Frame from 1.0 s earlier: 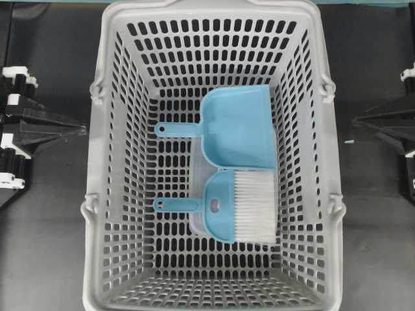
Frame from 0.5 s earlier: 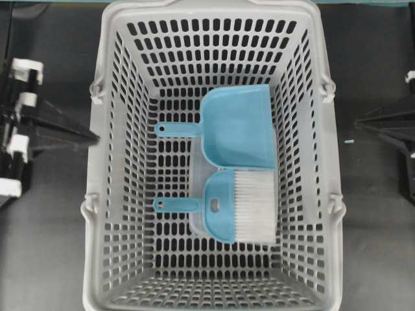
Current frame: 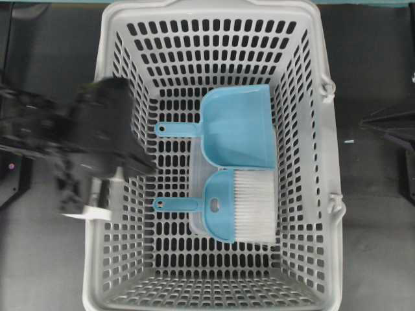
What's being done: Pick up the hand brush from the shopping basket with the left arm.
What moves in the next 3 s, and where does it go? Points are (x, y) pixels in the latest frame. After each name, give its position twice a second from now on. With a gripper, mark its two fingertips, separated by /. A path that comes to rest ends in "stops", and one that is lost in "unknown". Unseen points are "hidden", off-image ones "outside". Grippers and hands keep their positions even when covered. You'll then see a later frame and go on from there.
blue hand brush with white bristles: (224, 206) (224, 206) (224, 206) (224, 206) (224, 206) (224, 207) (233, 201)
robot's left gripper: (155, 168)/(154, 173) (184, 164)/(180, 212) (183, 181)/(182, 228) (178, 187)/(177, 230) (179, 190)/(178, 230) (179, 204)/(179, 218) (188, 199)/(187, 215)
robot's right gripper: (376, 131)/(375, 119) (381, 153)/(378, 98) (389, 152)/(385, 96) (385, 154)/(382, 99) (385, 154)/(381, 100) stops

